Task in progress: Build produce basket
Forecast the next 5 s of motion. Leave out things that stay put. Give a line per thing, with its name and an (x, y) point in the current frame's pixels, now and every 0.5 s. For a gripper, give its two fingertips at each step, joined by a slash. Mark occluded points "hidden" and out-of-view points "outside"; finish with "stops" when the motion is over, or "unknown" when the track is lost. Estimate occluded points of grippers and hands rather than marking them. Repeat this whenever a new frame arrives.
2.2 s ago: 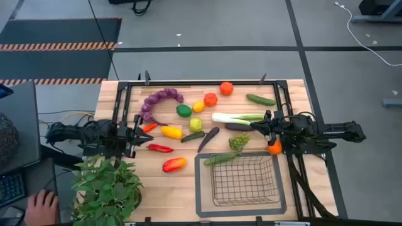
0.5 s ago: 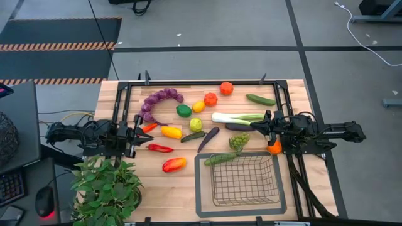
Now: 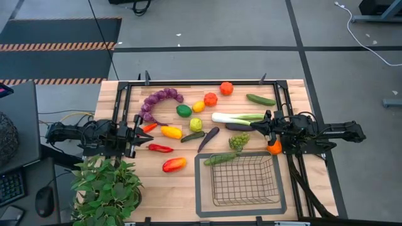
robot's left gripper: (154, 138)/(154, 139) (154, 137)/(153, 138) (146, 123)/(146, 125) (161, 120)/(161, 121) (156, 111)/(155, 113) (160, 114)/(160, 118) (165, 120)/(168, 129) (173, 116)/(175, 122) (172, 109)/(175, 115) (176, 130)/(180, 137) (187, 133)/(190, 141)
robot's right gripper: (250, 124)/(250, 124) (250, 124)/(250, 124) (250, 124)/(250, 124) (254, 114)/(254, 114) (238, 105)/(238, 105) (216, 99)/(216, 99) (205, 101)/(205, 101) (200, 95)/(201, 94) (209, 100)/(210, 96) (217, 113)/(219, 106) (234, 115)/(238, 108)

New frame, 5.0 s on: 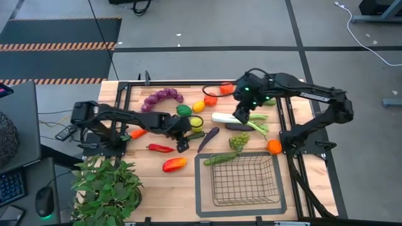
small dark green cucumber: (193, 136) (193, 136) (196, 136) (207, 137) (218, 145) (225, 165) (234, 176) (237, 187) stops
robot's left gripper: (187, 133)/(190, 141) (190, 134)/(192, 142) (191, 139)/(192, 141) (206, 135)/(207, 138) (216, 151)/(216, 154) (225, 163)/(225, 167) (227, 156)/(229, 166) (225, 132)/(228, 139) (207, 108)/(209, 115) (202, 106)/(204, 112) (200, 93)/(203, 98)
robot's right gripper: (234, 115)/(238, 108) (246, 117)/(251, 110) (249, 119)/(254, 112) (258, 119)/(264, 112) (260, 124)/(268, 120) (260, 133)/(268, 129) (261, 135)/(267, 128) (254, 131)/(260, 124) (249, 114)/(256, 109) (256, 104)/(262, 98) (259, 100)/(266, 94)

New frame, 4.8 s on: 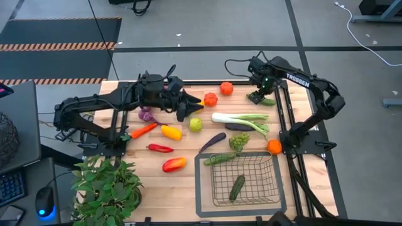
smooth green cucumber: (261, 100) (261, 100) (261, 100) (261, 100) (261, 100) (261, 100) (261, 100) (260, 102) (257, 109) (252, 120) (247, 130)
robot's left gripper: (201, 100)/(204, 105) (199, 90)/(202, 94) (199, 90)/(202, 94) (199, 90)/(202, 93) (199, 90)/(202, 93) (199, 91)/(202, 94) (199, 92)/(202, 94) (199, 92)/(202, 94) (199, 92)/(202, 94) (196, 97)/(200, 99) (198, 105)/(201, 108)
robot's right gripper: (259, 100)/(265, 95) (260, 101)/(268, 93) (260, 102)/(269, 95) (259, 105)/(268, 98) (258, 103)/(268, 97) (256, 103)/(265, 96) (254, 105)/(264, 99) (256, 110)/(265, 105) (259, 110)/(263, 107) (258, 112)/(262, 110) (246, 131)/(248, 129)

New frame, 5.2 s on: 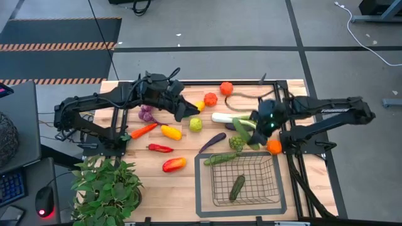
smooth green cucumber: (245, 134) (249, 154) (246, 162) (241, 166) (236, 170) stops
robot's left gripper: (197, 108)/(200, 112) (196, 114)/(200, 117) (197, 118)/(201, 121) stops
robot's right gripper: (248, 146)/(250, 144) (257, 168)/(258, 163) (260, 168)/(264, 156) (269, 147)/(281, 140) (272, 148)/(284, 142) (267, 150)/(278, 144) (270, 149)/(278, 140) (272, 151)/(279, 141) (270, 152)/(278, 143) (271, 150)/(277, 142) (268, 146)/(273, 140)

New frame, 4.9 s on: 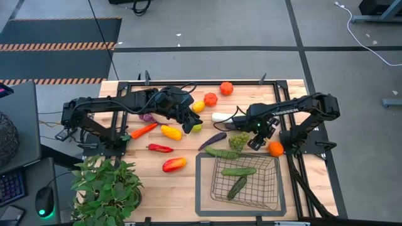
orange: (276, 149) (276, 148) (276, 149) (277, 151) (277, 152) (270, 147) (257, 146) (254, 158) hidden (259, 173) (257, 176)
robot's left gripper: (200, 117)/(203, 122) (200, 117)/(203, 122) (200, 117)/(203, 122) (199, 120)/(202, 125) (198, 120)/(201, 125) (198, 119)/(201, 124) (192, 117)/(196, 122) (194, 117)/(198, 122) (199, 142)/(198, 149) (204, 146)/(202, 154) (209, 146)/(207, 154)
robot's right gripper: (265, 145)/(270, 139) (273, 152)/(282, 140) (270, 152)/(281, 142) (269, 154)/(282, 146) (271, 155)/(281, 149) (265, 147)/(274, 140) (245, 141)/(254, 134) (251, 163)/(258, 154) (255, 178)/(265, 165) (262, 177)/(278, 170) (272, 188)/(288, 184)

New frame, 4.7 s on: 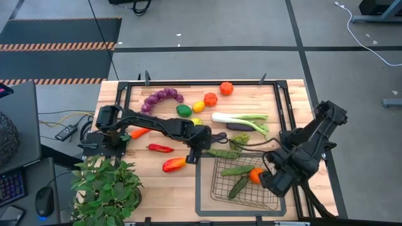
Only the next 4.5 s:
robot's left gripper: (205, 146)/(203, 155) (209, 146)/(207, 154) (205, 151)/(204, 159) (205, 151)/(205, 158) (205, 151)/(205, 158) (206, 151)/(206, 158) (209, 148)/(207, 155) (210, 147)/(208, 156) stops
robot's right gripper: (271, 183)/(290, 178) (271, 186)/(287, 182) (270, 186)/(281, 182) (275, 183)/(281, 180) (276, 180)/(280, 178) (276, 177)/(279, 176) (274, 179)/(281, 176) (270, 173)/(281, 168) (271, 177)/(283, 173) (272, 175)/(284, 171)

